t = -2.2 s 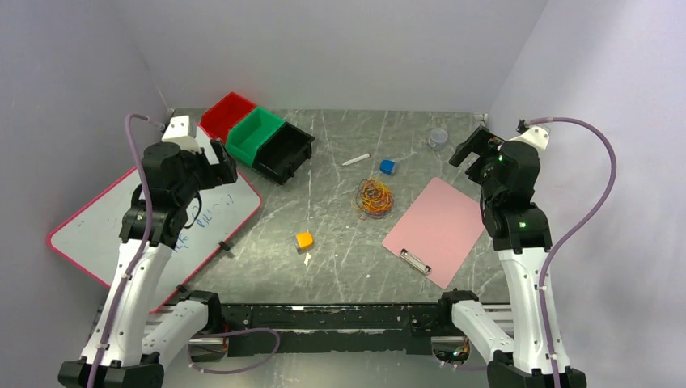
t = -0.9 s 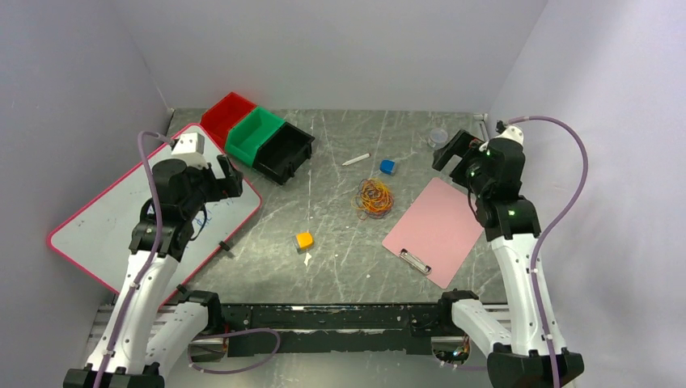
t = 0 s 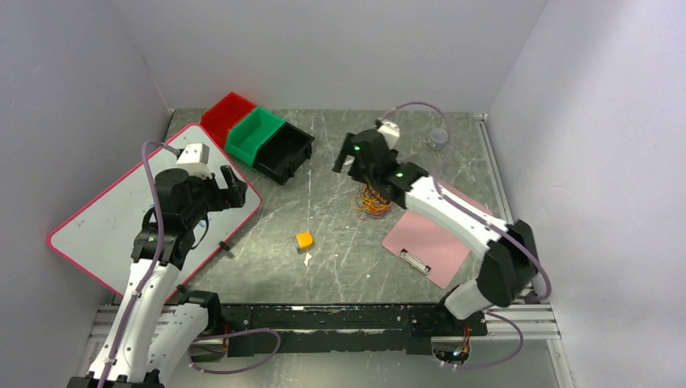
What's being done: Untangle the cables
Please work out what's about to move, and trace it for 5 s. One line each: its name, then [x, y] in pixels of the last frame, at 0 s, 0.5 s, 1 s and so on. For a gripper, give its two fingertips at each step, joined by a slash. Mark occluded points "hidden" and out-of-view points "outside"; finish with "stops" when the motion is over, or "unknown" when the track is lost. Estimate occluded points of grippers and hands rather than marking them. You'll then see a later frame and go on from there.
red, green and black bin set: [256, 136] [256, 136] [256, 137] [257, 139] [281, 152] [300, 154] [322, 155] stops
thin purple cable: [374, 199] [374, 199] [374, 199] [374, 199] [374, 199] [374, 199] [374, 199] [374, 199] [374, 199] [372, 200] [355, 214]
yellow cable: [375, 196] [375, 196] [375, 196] [375, 196] [375, 196] [375, 196] [375, 196] [375, 196] [375, 196] [373, 197] [356, 211]
orange cable: [374, 198] [374, 198] [374, 198] [374, 198] [374, 198] [374, 198] [374, 198] [374, 198] [374, 198] [372, 199] [355, 214]
white marker: [356, 160] hidden hidden [356, 160] hidden hidden hidden hidden hidden [383, 145] [383, 145]
robot's left gripper: [215, 186]/[245, 184] [212, 188]/[242, 187] [212, 188]/[242, 187] [215, 189]/[244, 188] [216, 189]/[244, 188] [217, 189]/[245, 188] [224, 191]/[251, 191] [224, 191]/[252, 190] [227, 178]/[255, 175] [231, 181]/[256, 177] [233, 186]/[258, 182]
robot's right gripper: [337, 161]/[367, 171] [295, 149]/[323, 158] [284, 157]/[311, 163] [293, 163]/[319, 165] [334, 168]/[358, 167] [353, 163]/[377, 161] [376, 161]/[402, 160] [371, 149]/[398, 148] [389, 159]/[416, 165] [375, 194]/[399, 196] [345, 210]/[360, 206]

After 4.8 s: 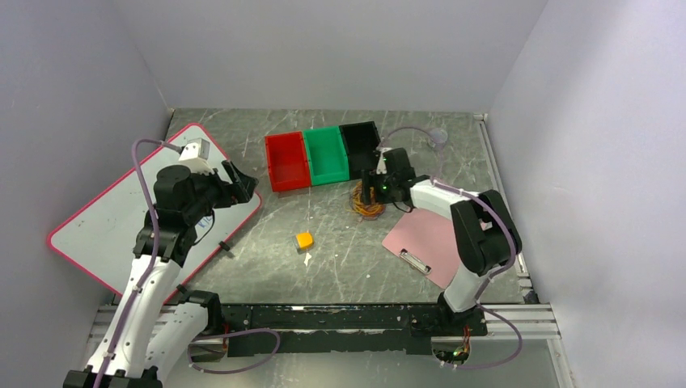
thin purple cable: [368, 200] [335, 236] stops
yellow cable: [369, 198] [336, 232] stops
orange cable: [368, 200] [335, 234] stops
robot's left gripper: [231, 183]/[256, 179] [239, 191]/[263, 188] [277, 208]/[297, 208] [300, 221]/[314, 218] [298, 215]/[318, 206] [281, 197]/[302, 186] [298, 210]/[315, 202] [315, 218]/[326, 210] [317, 221]/[327, 214] [320, 221]/[327, 216] [322, 219]/[322, 219]
robot's right gripper: [360, 200]/[379, 197] [334, 235]/[350, 232] [345, 207]/[364, 204] [348, 221]/[363, 219] [352, 219]/[366, 219] [355, 221]/[369, 221] stops

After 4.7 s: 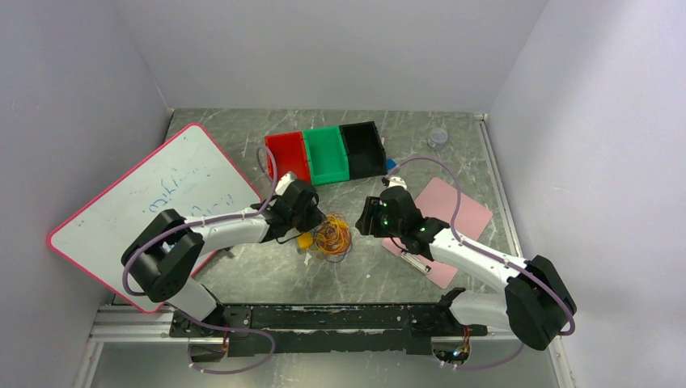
thin purple cable: [332, 238] [332, 236] [332, 234] [332, 232] [334, 229] [337, 217] [342, 187] [346, 156] [342, 118] [325, 75] [321, 90]
robot's left gripper: [322, 220]/[326, 217] [320, 216]/[320, 216] [325, 204]/[325, 204] [334, 195]/[334, 195] [344, 194]/[344, 194] [350, 171]/[350, 171] [354, 135]/[354, 135] [361, 93]/[362, 93] [350, 58]/[350, 58] [311, 8]/[311, 8] [328, 43]/[328, 43]
robot's right gripper: [357, 224]/[371, 224] [356, 220]/[370, 221] [351, 212]/[369, 211] [342, 208]/[359, 205] [329, 210]/[344, 202] [328, 221]/[341, 217] [337, 228]/[352, 228] [339, 229]/[354, 229] [339, 227]/[353, 228] [341, 227]/[356, 228] [347, 209]/[367, 208]

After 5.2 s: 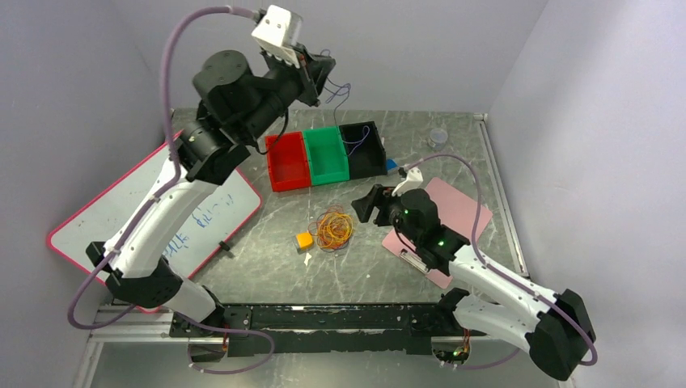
thin purple cable: [343, 109] [311, 116] [293, 126] [289, 136] [287, 149] [287, 157] [286, 165] stops
robot's left gripper: [335, 60]/[335, 60] [317, 82]/[317, 82] [295, 90]/[295, 90] [292, 101]/[292, 101] [285, 122]/[285, 122] [290, 143]/[290, 143] [284, 149]/[296, 150] [277, 135]/[295, 136] [289, 154]/[300, 155] [295, 154]/[295, 154] [289, 163]/[290, 163]
robot's right gripper: [354, 202]/[375, 201] [362, 203]/[385, 204] [359, 208]/[382, 208] [358, 210]/[380, 211] [356, 211]/[378, 211] stops

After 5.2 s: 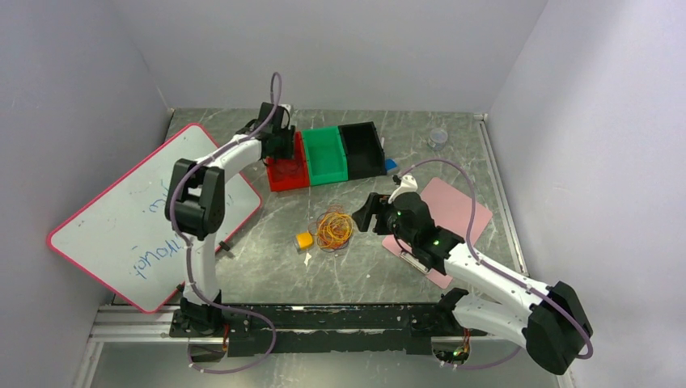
robot's left gripper: [284, 155]/[294, 156] [268, 132]/[292, 134] [267, 166]/[289, 168] [260, 185]/[287, 186] [265, 191]/[291, 190] [266, 191]/[292, 190] [285, 200]/[306, 199] [307, 219]/[323, 222] [316, 223]/[322, 225] [321, 224]/[324, 224] [325, 215]/[325, 215]
robot's right gripper: [354, 214]/[376, 214] [356, 213]/[379, 213] [356, 213]/[379, 213] [363, 206]/[391, 210] [359, 209]/[387, 210] [352, 213]/[378, 212] [345, 220]/[369, 217] stops

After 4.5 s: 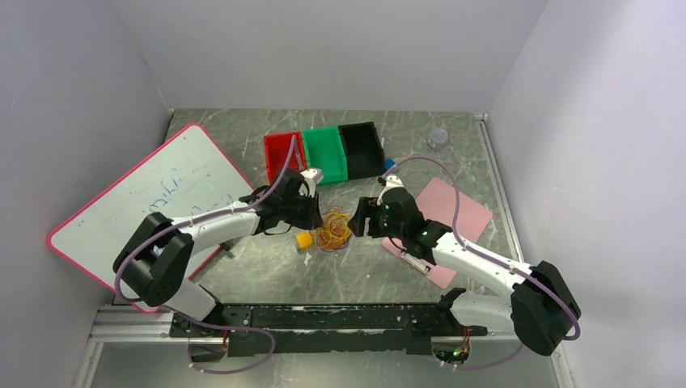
yellow cable: [334, 228] [334, 223] [335, 219] [337, 217] [345, 191] [348, 172] [343, 164] [342, 162] [345, 164] [346, 153] [342, 132]
robot's left gripper: [322, 224]/[323, 224] [326, 212]/[326, 212] [331, 207]/[332, 207] [338, 200]/[338, 200] [344, 171]/[344, 171] [345, 123]/[345, 123] [343, 97]/[343, 97] [346, 110]/[346, 110] [347, 115]/[347, 115] [350, 85]/[350, 85] [342, 72]/[342, 72]
robot's right gripper: [349, 223]/[368, 222] [349, 223]/[369, 221] [341, 208]/[364, 208] [329, 208]/[350, 209] [332, 216]/[354, 217] [339, 227]/[361, 228] [345, 232]/[367, 232] [361, 217]/[384, 212] [330, 202]/[348, 188] [322, 193]/[332, 186] [331, 222]/[340, 218]

